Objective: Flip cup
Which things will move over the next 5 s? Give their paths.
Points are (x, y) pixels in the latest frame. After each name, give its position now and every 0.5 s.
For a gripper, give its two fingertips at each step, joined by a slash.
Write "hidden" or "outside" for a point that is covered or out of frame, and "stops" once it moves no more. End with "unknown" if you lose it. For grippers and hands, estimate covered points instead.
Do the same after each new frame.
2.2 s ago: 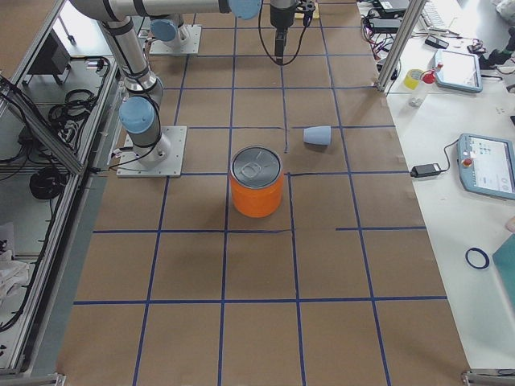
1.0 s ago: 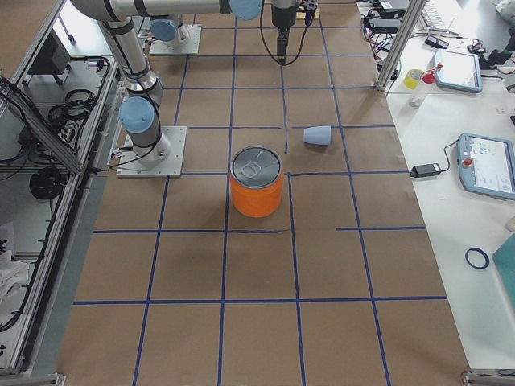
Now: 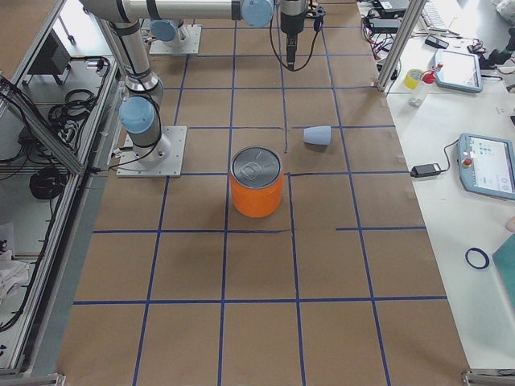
light blue cup: (317, 135) (317, 135) (317, 135) (317, 135) (317, 135) (318, 134) (317, 118) (316, 101) (308, 84) (300, 70) (297, 72)
robot's right gripper: (292, 54)/(291, 69) (308, 84)/(307, 100) (317, 113)/(316, 128) (318, 128)/(317, 141) (317, 137)/(318, 142) (318, 137)/(321, 140) (318, 131)/(323, 132) (313, 104)/(318, 104) (304, 81)/(308, 82) (297, 73)/(302, 73) (291, 78)/(295, 78)

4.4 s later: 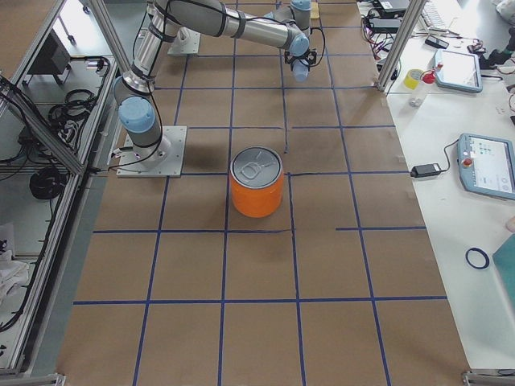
robot's left gripper: outside outside outside outside outside outside (280, 4)/(280, 13) (290, 27)/(291, 32) (299, 44)/(301, 43) (303, 55)/(306, 52) (303, 56)/(306, 54)
robot's right gripper: (298, 72)/(303, 73) (291, 77)/(296, 78) (291, 77)/(295, 78) (288, 76)/(300, 77) (287, 68)/(305, 70) (288, 50)/(307, 55) (287, 45)/(305, 55) (285, 47)/(296, 61) (292, 48)/(296, 64) (291, 48)/(294, 64) (277, 55)/(278, 71)

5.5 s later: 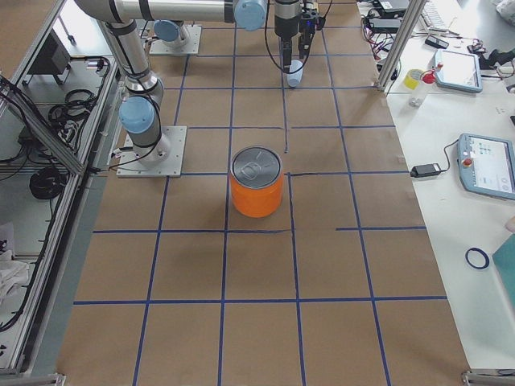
light blue cup: (295, 73) (295, 73) (295, 73) (296, 68) (298, 57) (300, 47) (306, 36) stops
robot's left gripper: (302, 59)/(306, 56) (292, 67)/(296, 62) (293, 67)/(296, 64) (295, 67)/(296, 66) (297, 60)/(297, 60) (301, 46)/(301, 47) (310, 34)/(311, 35) (310, 30)/(310, 31) (309, 32)/(309, 33) (310, 23)/(311, 31) (301, 2)/(302, 13)

